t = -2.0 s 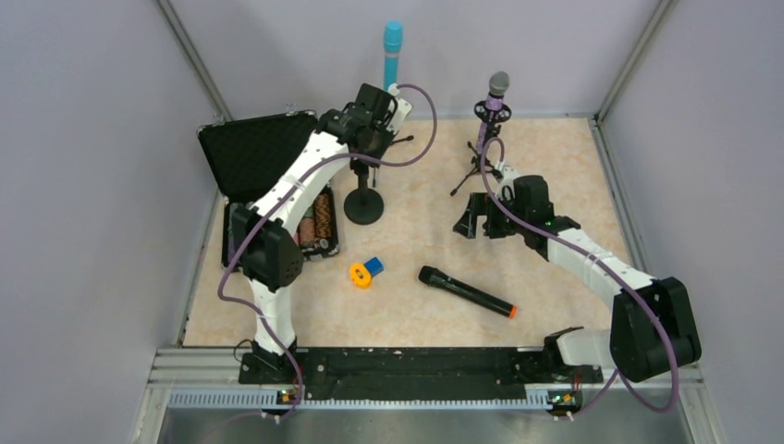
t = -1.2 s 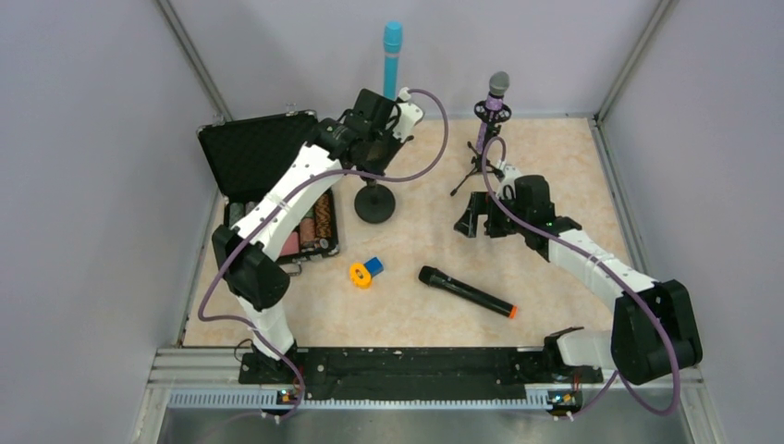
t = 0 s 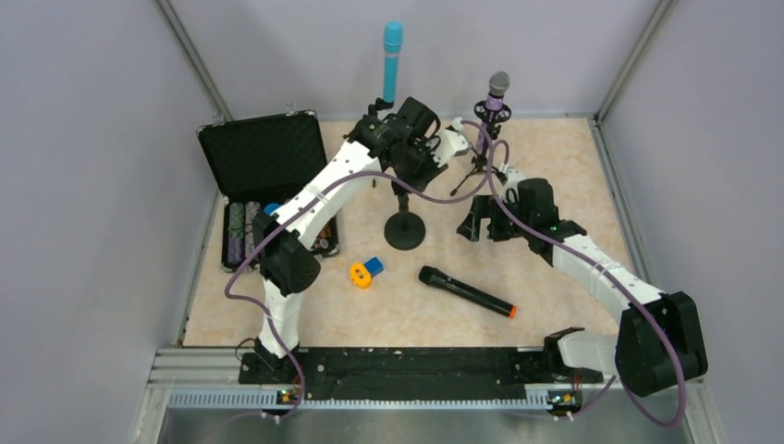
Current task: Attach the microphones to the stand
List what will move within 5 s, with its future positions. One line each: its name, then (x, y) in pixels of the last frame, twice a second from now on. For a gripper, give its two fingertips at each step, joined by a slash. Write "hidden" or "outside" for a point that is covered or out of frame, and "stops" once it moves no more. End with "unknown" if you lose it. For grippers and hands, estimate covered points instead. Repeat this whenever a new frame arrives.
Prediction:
robot's left gripper: (419, 186)/(422, 191) (421, 170)/(433, 195) (414, 145)/(436, 179) (374, 167)/(395, 181) (363, 216)/(385, 221) (357, 222)/(380, 228) (357, 225)/(380, 230) (360, 227)/(381, 232) (361, 231)/(381, 235) (362, 225)/(381, 231) (371, 230)/(389, 237)
robot's right gripper: (458, 230)/(486, 227) (459, 230)/(487, 227) (457, 232)/(486, 228) (457, 239)/(485, 233) (444, 260)/(470, 249) (438, 289)/(464, 271) (439, 300)/(466, 278) (443, 300)/(468, 281) (440, 298)/(457, 285) (442, 287)/(453, 282) (460, 270)/(479, 267)

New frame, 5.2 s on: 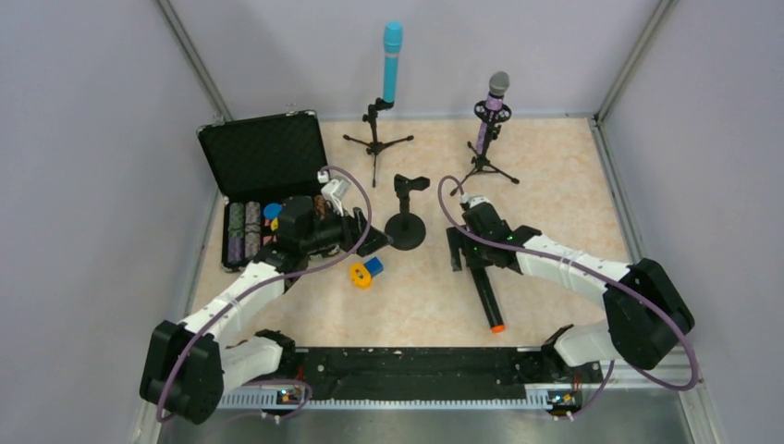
black microphone with orange end: (481, 283) (481, 284) (477, 284) (472, 281) (467, 274) (457, 249) (451, 226) (444, 210) (459, 196) (465, 194) (469, 189)
robot's left gripper: (375, 231)/(392, 239) (378, 233)/(395, 242) (377, 231)/(394, 240) (376, 219)/(394, 226) (377, 218)/(395, 222) (373, 204)/(393, 217) (371, 188)/(392, 208) (376, 187)/(395, 212) (374, 187)/(393, 212) (374, 184)/(393, 208) (382, 166)/(397, 197)
robot's right gripper: (454, 262)/(483, 256) (461, 273)/(488, 264) (467, 274)/(477, 271) (458, 272)/(470, 268) (453, 259)/(464, 255) (443, 240)/(453, 234) (440, 217)/(450, 209) (431, 201)/(439, 193) (449, 185)/(455, 178) (457, 186)/(463, 180) (461, 177)/(468, 169)

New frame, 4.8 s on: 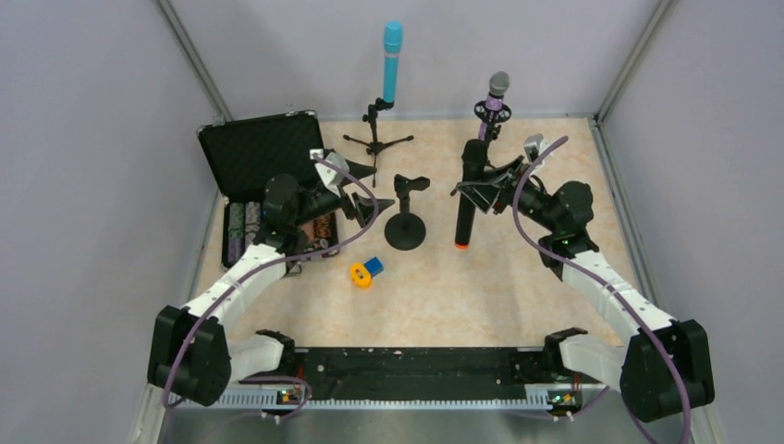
black microphone with orange end: (469, 193) (469, 181) (467, 168) (461, 162) (454, 157) (446, 159) (435, 168) (437, 163) (451, 165) (446, 161) (434, 161)
robot's left gripper: (377, 170)/(394, 199) (396, 155)/(407, 189) (406, 151)/(410, 183) (405, 157)/(410, 187) (405, 163)/(411, 192) (401, 161)/(409, 191) (397, 155)/(407, 188) (399, 160)/(407, 192) (405, 160)/(409, 193) (410, 178)/(411, 184) (408, 172)/(411, 182)
robot's right gripper: (459, 181)/(465, 174) (459, 171)/(467, 164) (457, 157)/(465, 148) (446, 148)/(454, 138) (439, 148)/(447, 139) (437, 154)/(445, 144) (422, 161)/(430, 151) (425, 156)/(434, 147) (440, 158)/(449, 149) (435, 155)/(443, 146) (412, 153)/(420, 144)

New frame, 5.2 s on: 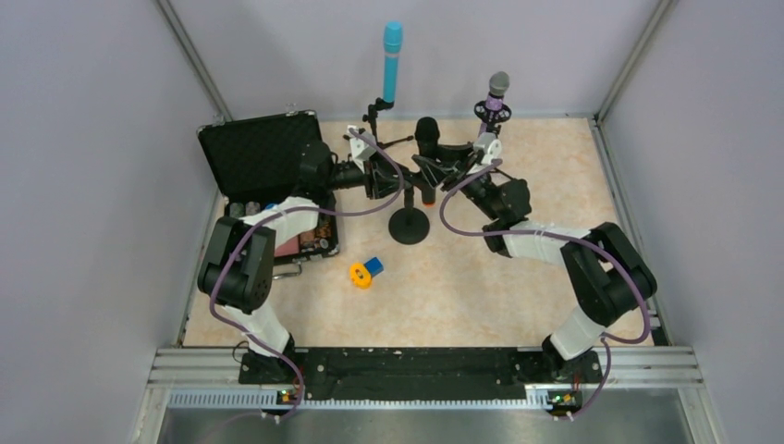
black microphone with orange end: (428, 161) (429, 164) (427, 168) (426, 169) (426, 169) (426, 169) (426, 169) (426, 167) (428, 166) (437, 170) (448, 172)
black round-base microphone stand: (409, 209) (409, 212) (407, 215) (407, 215) (407, 215) (407, 215) (407, 215) (407, 213) (409, 215) (415, 222) (421, 227)
robot's left gripper: (409, 172)/(412, 183) (410, 171)/(413, 187) (402, 161)/(411, 191) (392, 177)/(404, 206) (390, 187)/(403, 213) (396, 186)/(407, 210) (402, 183)/(410, 203) (409, 186)/(412, 199) (411, 190)/(412, 196) (417, 198)/(418, 205) (431, 199)/(433, 206)
robot's right gripper: (414, 153)/(422, 144) (416, 156)/(425, 146) (417, 163)/(426, 154) (416, 179)/(440, 156) (435, 195)/(463, 173) (440, 216)/(467, 198) (440, 229)/(463, 213) (440, 230)/(463, 215) (440, 231)/(463, 214) (438, 236)/(462, 217) (438, 247)/(461, 227)

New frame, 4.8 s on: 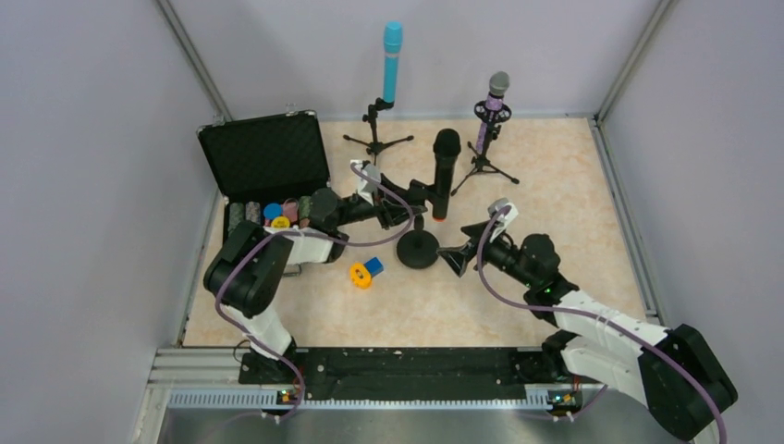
black microphone with orange end: (443, 173) (457, 171) (467, 170) (472, 162) (467, 153) (459, 141) (453, 130) (451, 124) (443, 122) (432, 115) (429, 112)
black round-base microphone stand: (419, 227) (426, 228) (436, 231) (431, 231) (430, 229) (430, 220) (428, 213) (425, 208) (419, 204) (412, 198) (409, 192)
robot's left gripper: (426, 199)/(427, 206) (436, 198)/(438, 206) (444, 200)/(447, 208) (442, 196)/(445, 203) (436, 189)/(441, 197) (435, 179)/(440, 186) (429, 172)/(433, 179) (427, 165)/(432, 172) (420, 163)/(425, 169) (409, 156)/(414, 161) (409, 149)/(415, 154)
robot's right gripper: (438, 248)/(460, 228) (437, 239)/(461, 220) (425, 246)/(446, 227) (416, 250)/(438, 231) (418, 252)/(441, 235) (420, 247)/(444, 231) (421, 244)/(447, 230) (423, 242)/(451, 224) (433, 247)/(461, 230) (436, 249)/(460, 236) (440, 247)/(463, 238)

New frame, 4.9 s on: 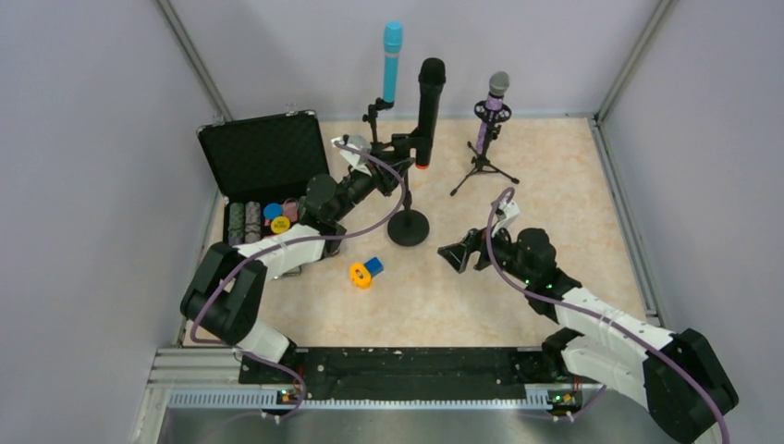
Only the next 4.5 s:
black microphone with orange end: (428, 112) (436, 112) (437, 118) (437, 116) stops
robot's left gripper: (407, 152)/(413, 157) (416, 148)/(421, 153) (415, 152)/(420, 158) (404, 151)/(424, 173) (389, 156)/(412, 178) (361, 178)/(386, 193) (306, 202)/(341, 207) (282, 221)/(316, 220) (274, 225)/(308, 223) (268, 209)/(301, 205)
robot's right gripper: (440, 248)/(463, 238) (441, 246)/(464, 236) (441, 243)/(464, 232) (441, 242)/(463, 229) (438, 246)/(460, 233) (446, 238)/(467, 229) (474, 223)/(501, 220) (507, 222)/(542, 223) (518, 225)/(555, 226) (526, 212)/(562, 216)

